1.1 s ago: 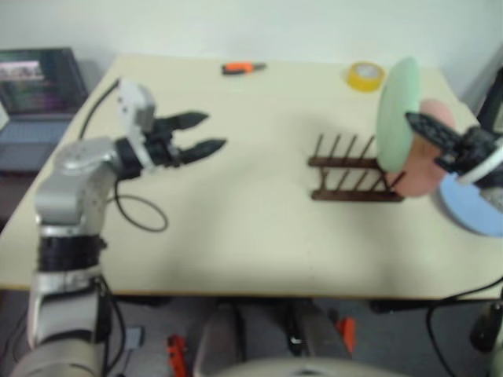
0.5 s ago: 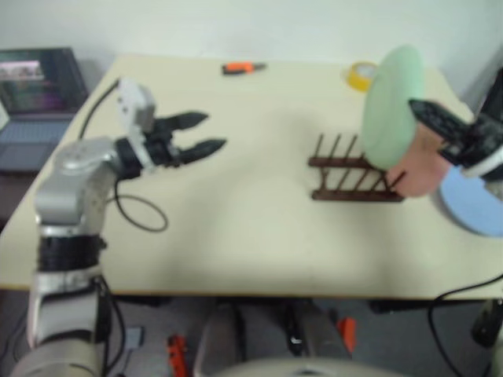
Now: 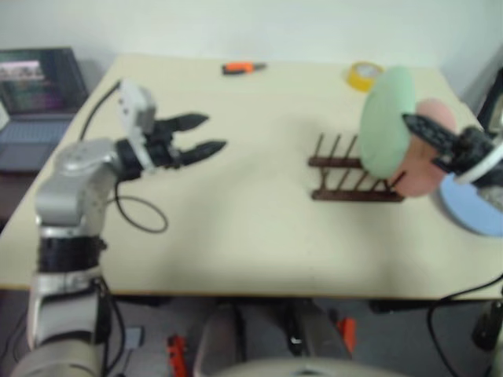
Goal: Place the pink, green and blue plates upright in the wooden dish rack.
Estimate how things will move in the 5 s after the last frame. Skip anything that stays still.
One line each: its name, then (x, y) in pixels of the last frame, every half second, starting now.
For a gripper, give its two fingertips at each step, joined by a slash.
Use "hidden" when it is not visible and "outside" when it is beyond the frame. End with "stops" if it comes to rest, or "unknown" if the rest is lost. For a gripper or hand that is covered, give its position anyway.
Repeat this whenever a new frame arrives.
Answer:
green plate: (387, 123) (383, 139) (382, 146) (382, 147) (382, 147) (382, 147) (382, 147) (382, 147) (382, 147) (387, 148) (387, 148)
blue plate: (480, 200) (480, 200) (480, 200) (480, 200) (479, 199) (476, 196) (495, 196) hidden (490, 3) (369, 53) (360, 96)
left gripper: (210, 117)/(227, 143) (212, 120)/(230, 146) (221, 119)/(239, 145) (233, 126)/(248, 152) (234, 135)/(248, 161) (232, 139)/(246, 165) (236, 133)/(252, 160) (276, 118)/(287, 154) (263, 124)/(275, 158) (247, 131)/(261, 163) (246, 134)/(260, 165)
right gripper: (402, 116)/(408, 115) (401, 121)/(407, 121) (417, 129)/(439, 115) (449, 202)/(476, 179) (448, 224)/(473, 204) (450, 220)/(460, 212) (473, 213)/(478, 209) outside outside (374, 54)/(382, 53) (363, 98)/(370, 97)

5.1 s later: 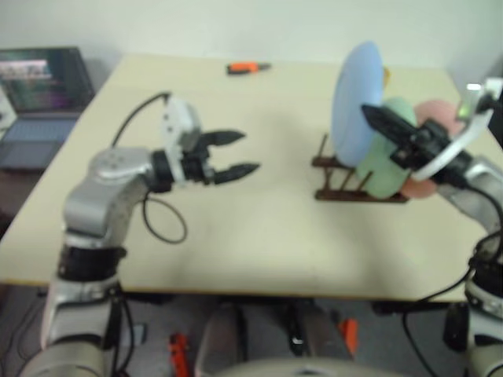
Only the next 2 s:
blue plate: (358, 104) (354, 120) (347, 147) (347, 147) (338, 145)
left gripper: (246, 135)/(260, 165) (246, 136)/(260, 166) (246, 136)/(260, 166) (244, 138)/(259, 168) (206, 160)/(222, 187)
right gripper: (361, 107)/(368, 106) (357, 122)/(364, 121) (353, 126)/(362, 123) (384, 113)/(411, 89) (501, 200)/(501, 181)

